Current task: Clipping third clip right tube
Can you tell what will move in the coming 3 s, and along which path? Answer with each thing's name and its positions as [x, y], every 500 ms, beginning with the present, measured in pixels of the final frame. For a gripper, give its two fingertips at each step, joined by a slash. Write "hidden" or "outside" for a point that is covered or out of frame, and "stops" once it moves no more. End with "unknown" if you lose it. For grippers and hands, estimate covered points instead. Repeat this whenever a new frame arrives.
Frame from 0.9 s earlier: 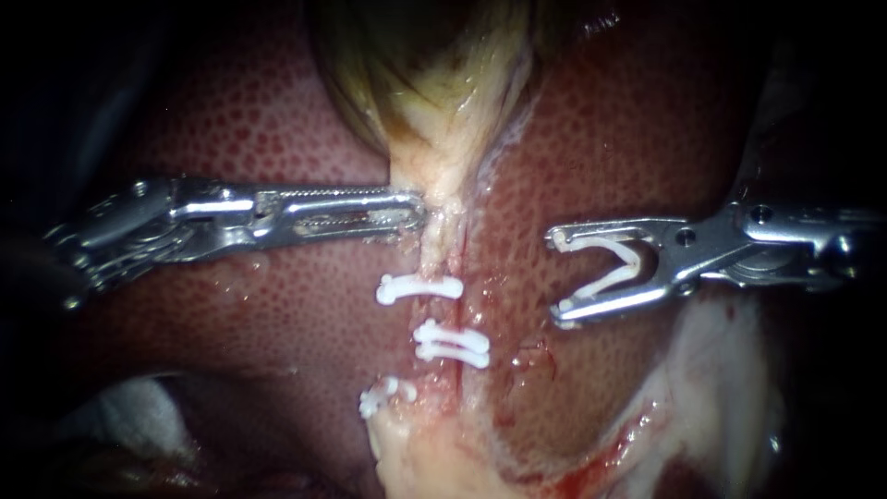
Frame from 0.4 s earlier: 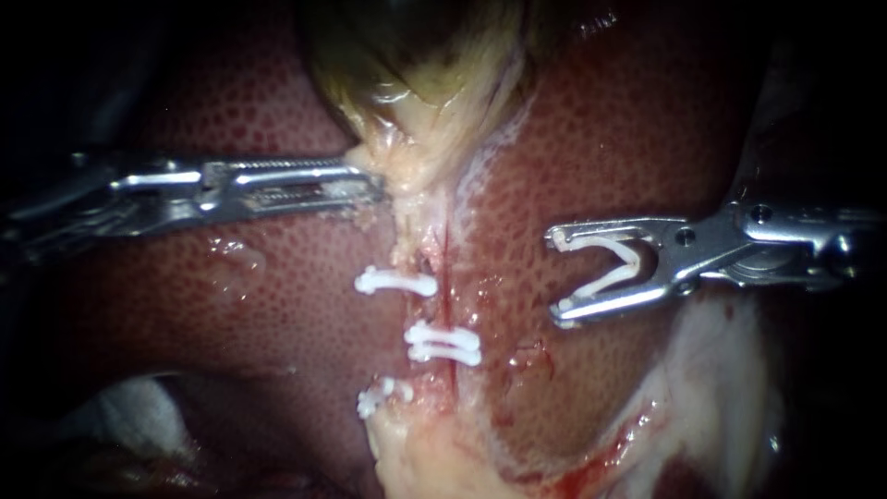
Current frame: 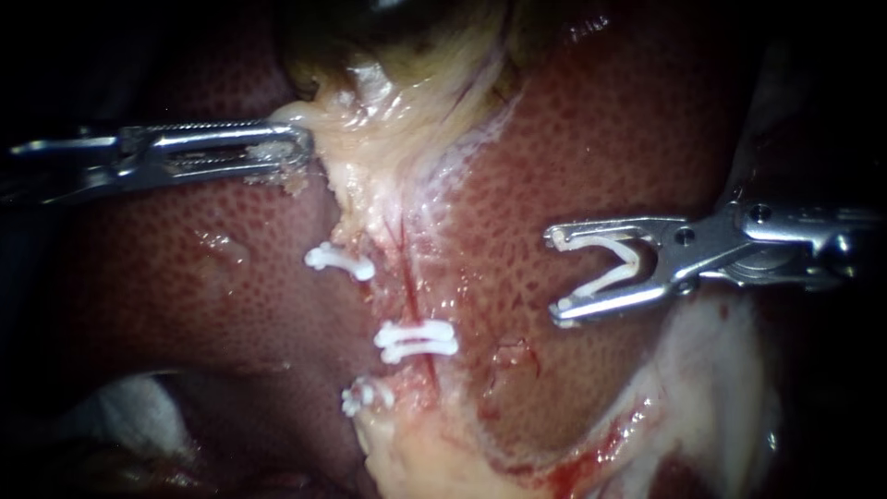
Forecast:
white surgical clip: [599, 268] [525, 263] [444, 296] [415, 315] [415, 301] [414, 292] [415, 282]
right gripper: [546, 236]/[552, 317] [478, 230]/[478, 307] [400, 268]/[395, 337] [369, 296]/[371, 360] [373, 281]/[372, 342] [372, 280]/[369, 320] [373, 279]/[370, 300]

